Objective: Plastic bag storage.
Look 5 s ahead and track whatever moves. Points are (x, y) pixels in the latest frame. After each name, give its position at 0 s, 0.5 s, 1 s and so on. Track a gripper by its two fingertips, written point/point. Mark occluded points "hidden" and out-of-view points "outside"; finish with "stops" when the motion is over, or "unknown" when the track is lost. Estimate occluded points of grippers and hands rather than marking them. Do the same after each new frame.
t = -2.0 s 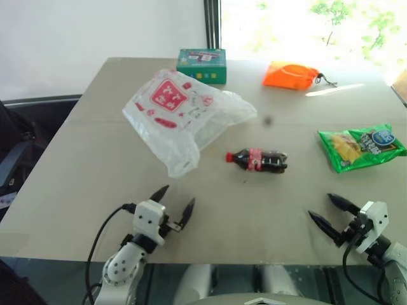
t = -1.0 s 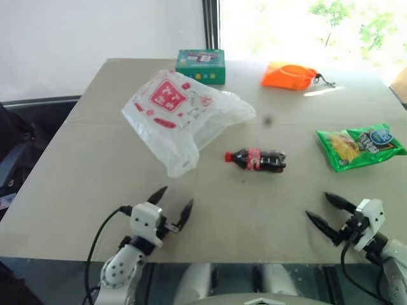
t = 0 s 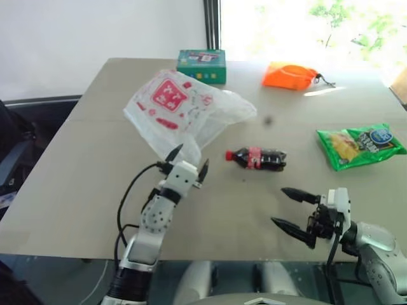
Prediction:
white plastic bag: (183, 116) (183, 117) (183, 117) (183, 119) (183, 121) (181, 123) (182, 132) (182, 129) stops
small cola bottle: (258, 159) (258, 159) (258, 159) (250, 155) (238, 146) (221, 147) (186, 116) (182, 115) (180, 114) stops
green bag of chips: (360, 147) (360, 147) (360, 147) (359, 146) (356, 142) (354, 140) (354, 140) (355, 140) (355, 140) (331, 128) (306, 117)
left gripper: (183, 144)/(209, 159) (179, 152)/(196, 161) (177, 160)/(184, 163) (180, 159)/(185, 160) (185, 155)/(190, 155) (193, 152)/(198, 152) (203, 172)/(207, 173) (193, 161)/(197, 162) (188, 153)/(192, 154) (190, 152)/(193, 153) (191, 151)/(195, 152)
right gripper: (270, 218)/(281, 189) (266, 195)/(279, 166) (262, 169)/(277, 139) (250, 159)/(262, 134) (237, 151)/(244, 133) (218, 151)/(221, 139) (193, 120)/(193, 108) (268, 134)/(271, 122) (358, 145)/(362, 141) (334, 131)/(338, 129) (310, 117)/(314, 118)

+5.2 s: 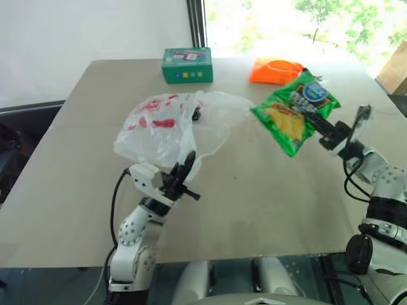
white plastic bag: (179, 128) (178, 128) (174, 129) (166, 127) (166, 129) (167, 130) (167, 130) (168, 130) (168, 130) (169, 130) (167, 111)
green bag of chips: (296, 112) (224, 136) (208, 139) (210, 144) (210, 123) (209, 128) (206, 145) (206, 147) (206, 150) (206, 150) (204, 125)
left gripper: (191, 151)/(195, 151) (193, 151)/(197, 151) (181, 143)/(185, 143) (170, 137)/(174, 137) (186, 155)/(190, 156) (189, 157)/(193, 158) (191, 154)/(195, 154) (192, 154)/(196, 155) (192, 154)/(196, 155) (192, 153)/(196, 154) (162, 95)/(166, 96)
right gripper: (301, 111)/(304, 113) (229, 134)/(233, 134) (211, 137)/(214, 137) (217, 140)/(218, 142) (216, 118)/(219, 118) (214, 124)/(216, 122) (209, 134)/(211, 132) (215, 126)/(222, 119) (225, 120)/(241, 107) (239, 118)/(250, 108) (279, 96)/(282, 92)

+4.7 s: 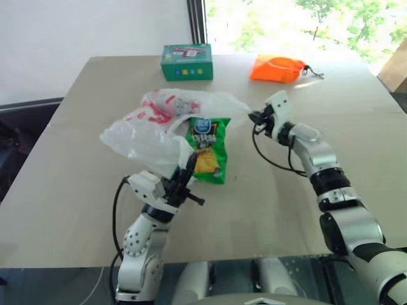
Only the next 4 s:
white plastic bag: (170, 129) (165, 98) (169, 114) (169, 115) (178, 102) (199, 68) (224, 71) (228, 73) (233, 90)
small cola bottle: (177, 111) (176, 106) (174, 113) (174, 113) (183, 112) (208, 108) (250, 129) (250, 123) (246, 121)
green bag of chips: (207, 149) (202, 109) (201, 124) (201, 125) (206, 113) (218, 83) (235, 99) (236, 98) (226, 97)
left gripper: (193, 152)/(196, 153) (141, 57)/(146, 57) (153, 85)/(156, 85) (153, 88)/(157, 88) (143, 68)/(148, 69) (118, 15)/(125, 16) (122, 5)/(129, 6) (127, 34)/(137, 35) (128, 88)/(153, 91)
right gripper: (248, 115)/(252, 112) (299, 83)/(303, 79) (244, 109)/(258, 100) (229, 108)/(245, 97) (247, 83)/(256, 76) (294, 19)/(300, 14) (326, 1)/(331, 0) (332, 13)/(338, 13) (322, 65)/(333, 63)

